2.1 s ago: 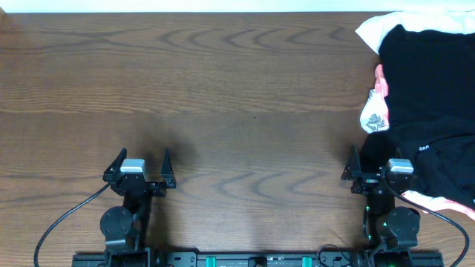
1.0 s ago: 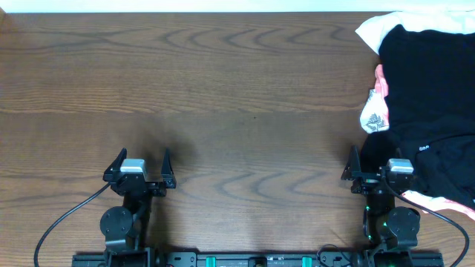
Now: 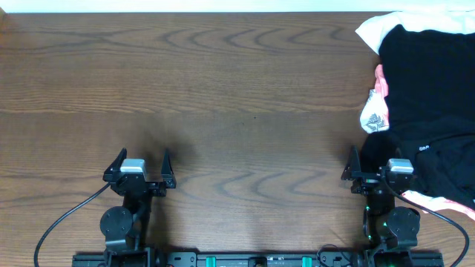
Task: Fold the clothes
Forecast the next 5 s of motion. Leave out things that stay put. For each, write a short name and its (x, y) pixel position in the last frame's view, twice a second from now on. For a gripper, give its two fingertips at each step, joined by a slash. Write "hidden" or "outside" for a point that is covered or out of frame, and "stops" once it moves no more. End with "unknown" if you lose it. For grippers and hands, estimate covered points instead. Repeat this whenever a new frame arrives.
black t-shirt: (429, 113) (429, 113) (429, 113) (429, 113) (429, 113) (428, 111) (426, 104) (423, 96) (415, 87) (385, 69) (352, 58)
robot's left gripper: (127, 148)/(167, 149) (127, 149)/(166, 149) (119, 146)/(160, 142) (126, 149)/(165, 143) stops
robot's right gripper: (355, 146)/(396, 149) (357, 145)/(399, 148) (362, 132)/(407, 135) (366, 126)/(410, 132) (428, 137)/(469, 159) (420, 158)/(448, 173) (437, 162)/(437, 162) (460, 109)/(460, 109) (413, 53)/(413, 53) (331, 28)/(331, 28) (257, 17)/(257, 17)

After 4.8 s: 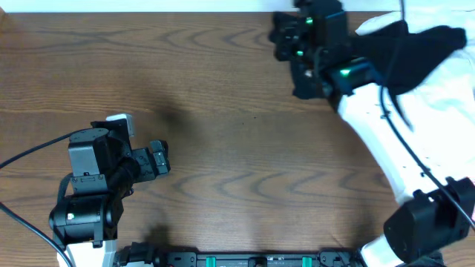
black t-shirt: (367, 58) (328, 58) (313, 59) (293, 66) (262, 82) (255, 86) (254, 88) (254, 88) (256, 88) (269, 108) (273, 119)
robot's right gripper: (274, 25)/(274, 25) (241, 39)/(241, 39) (227, 49)/(227, 49) (192, 48)/(192, 48) (169, 64)/(191, 52) (249, 85)/(281, 75) (263, 127)/(291, 116) (272, 130)/(273, 129) (283, 132)/(283, 132) (310, 158)/(310, 158) (304, 163)/(317, 158)

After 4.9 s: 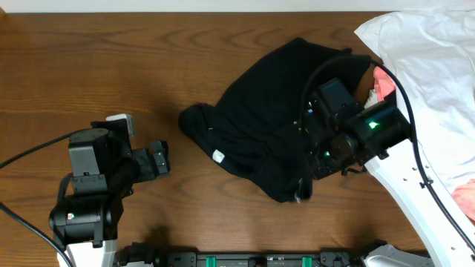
black t-shirt: (273, 119) (273, 121) (273, 121) (274, 121) (265, 112) (261, 110) (260, 110) (257, 105) (250, 101) (243, 101) (237, 101)
robot's left gripper: (127, 147)/(166, 142) (151, 146)/(183, 142) (227, 142)/(232, 142) (231, 162)/(239, 162) (188, 110)/(201, 108) (158, 109)/(168, 106) (227, 134)/(228, 134) (226, 141)/(227, 141) (177, 121)/(179, 121) (161, 136)/(179, 130) (161, 155)/(180, 147)
robot's right gripper: (311, 166)/(315, 164) (297, 134)/(310, 128) (310, 120)/(322, 116) (312, 123)/(323, 119) (310, 125)/(320, 122) stops

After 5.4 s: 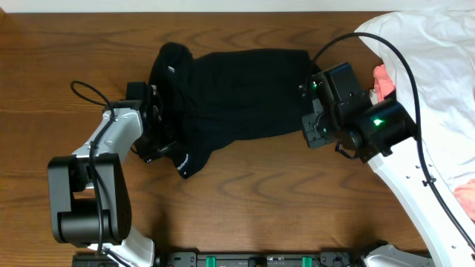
black t-shirt: (237, 101) (237, 101) (237, 101) (238, 100) (238, 99) (238, 99) (238, 99) (243, 96) (251, 95) (265, 105) (268, 114)
robot's left gripper: (161, 152)/(180, 144) (171, 149)/(172, 149) (168, 143)/(169, 143) (160, 133)/(160, 132) (159, 133)/(160, 133) (159, 133)/(159, 133) (159, 133)/(159, 133) (151, 117)/(152, 116) (130, 106)/(130, 105) (120, 84)/(120, 84) (99, 91)/(100, 91)
robot's right gripper: (308, 125)/(319, 121) (309, 126)/(320, 122) (318, 104)/(327, 103) (328, 90)/(342, 90) (315, 87)/(328, 87) (311, 95)/(324, 95) (318, 96)/(318, 96) (359, 57)/(359, 57) (371, 53)/(371, 53) (402, 55)/(402, 55) (443, 52)/(443, 52)

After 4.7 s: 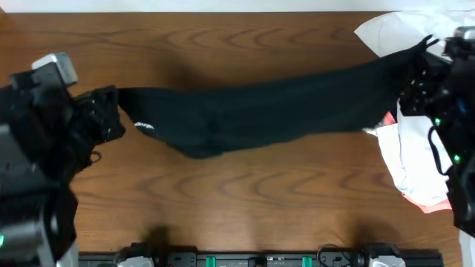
black t-shirt: (271, 109) (266, 117) (261, 88) (287, 37) (306, 45) (312, 50) (312, 50) (312, 50) (312, 50) (312, 51) (301, 55)
robot's left gripper: (112, 85)/(113, 85) (101, 84)/(102, 84) (117, 1)/(118, 1) outside (134, 42)/(135, 42) (203, 47)/(223, 46) (270, 61)/(287, 60) (280, 71)/(296, 68) (281, 75)/(296, 70) (289, 70)/(290, 70) (265, 64)/(266, 64)
robot's right gripper: (421, 54)/(421, 54) (438, 50)/(438, 50) (387, 4)/(387, 4) outside (396, 20)/(396, 20) (395, 23)/(395, 23) (394, 29)/(394, 29) (394, 31)/(394, 31) stops

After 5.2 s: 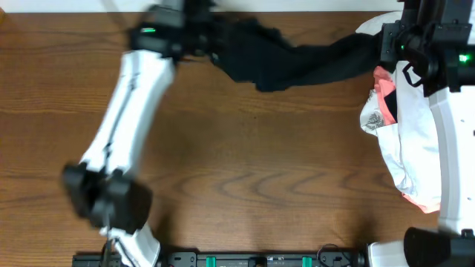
black t-shirt: (293, 57) (256, 70) (258, 106) (246, 83) (235, 58) (237, 69) (241, 83) (247, 102) (247, 111) (246, 117) (244, 122)
robot's left gripper: (233, 30)/(233, 30) (113, 20)/(114, 20) (94, 37)/(95, 37) (101, 8)/(102, 8) outside (158, 12)/(158, 11) (157, 92)/(158, 92) (161, 134)/(161, 134) (157, 156)/(158, 156) (154, 165)/(155, 165) (156, 165)/(157, 164)
robot's right gripper: (395, 32)/(395, 32) (433, 27)/(433, 27) (446, 33)/(446, 33) (416, 12)/(416, 12) outside (366, 32)/(366, 32) (365, 100)/(365, 100) (357, 134)/(357, 134) (351, 166)/(351, 166) (351, 167)/(351, 167) (348, 158)/(348, 158)

